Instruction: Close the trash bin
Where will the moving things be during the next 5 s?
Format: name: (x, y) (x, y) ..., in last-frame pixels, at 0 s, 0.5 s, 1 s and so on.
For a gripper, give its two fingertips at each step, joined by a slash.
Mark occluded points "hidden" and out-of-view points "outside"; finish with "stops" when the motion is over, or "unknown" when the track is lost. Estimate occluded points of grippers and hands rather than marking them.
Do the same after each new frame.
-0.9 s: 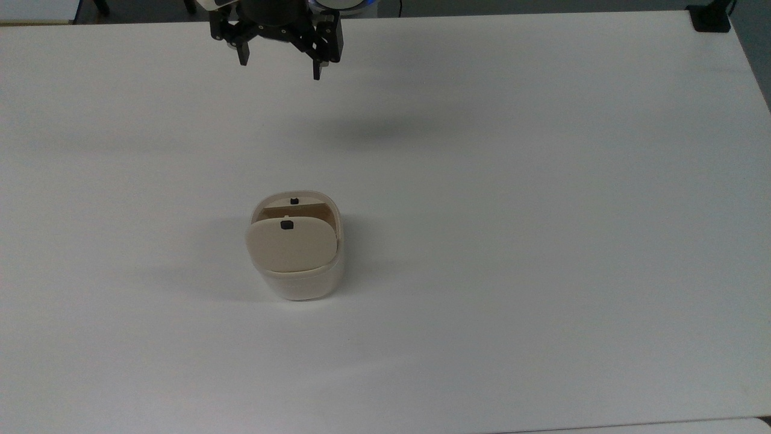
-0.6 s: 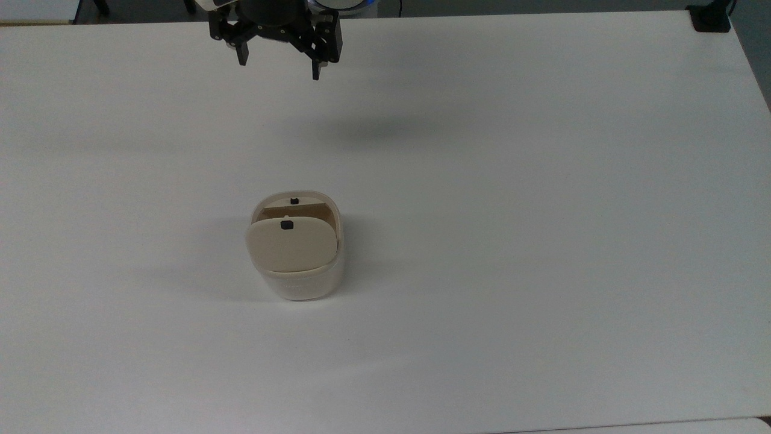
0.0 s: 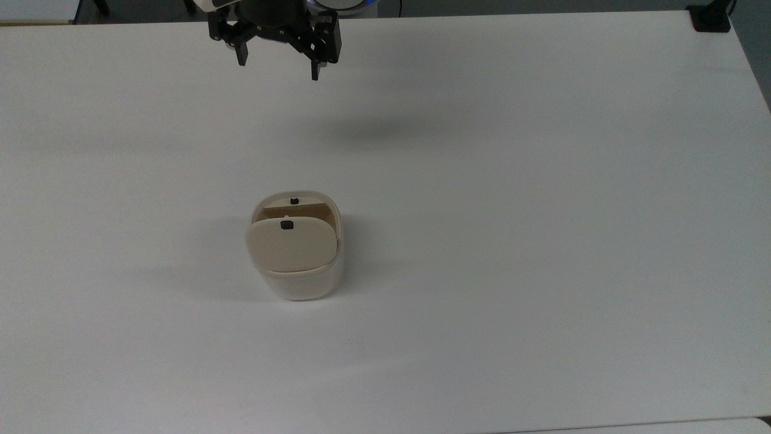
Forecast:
gripper: (248, 62)/(314, 75) (249, 63)/(315, 75) (252, 66)/(317, 77) (263, 73)/(306, 80) (277, 93)/(285, 94) (272, 152)/(280, 153) (272, 207)/(279, 208) (279, 237)/(285, 238) (287, 223)/(290, 223) (291, 214)/(293, 214) (298, 221)/(300, 222)

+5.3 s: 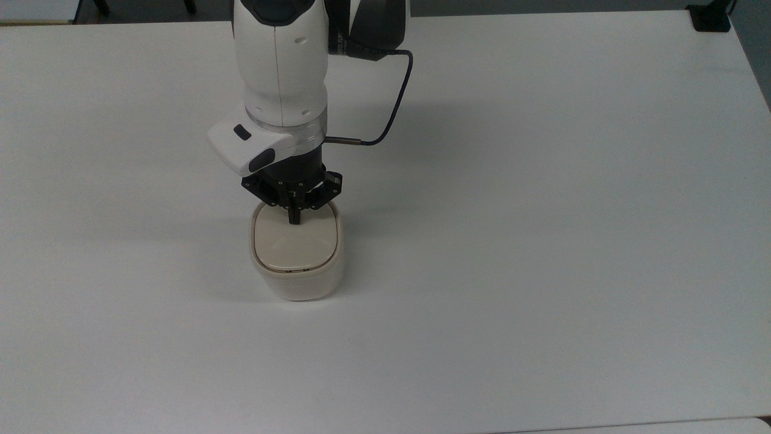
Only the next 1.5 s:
gripper: (298, 221)/(300, 221) (284, 143)/(303, 145) (258, 74)/(325, 79) (255, 45)/(321, 50)

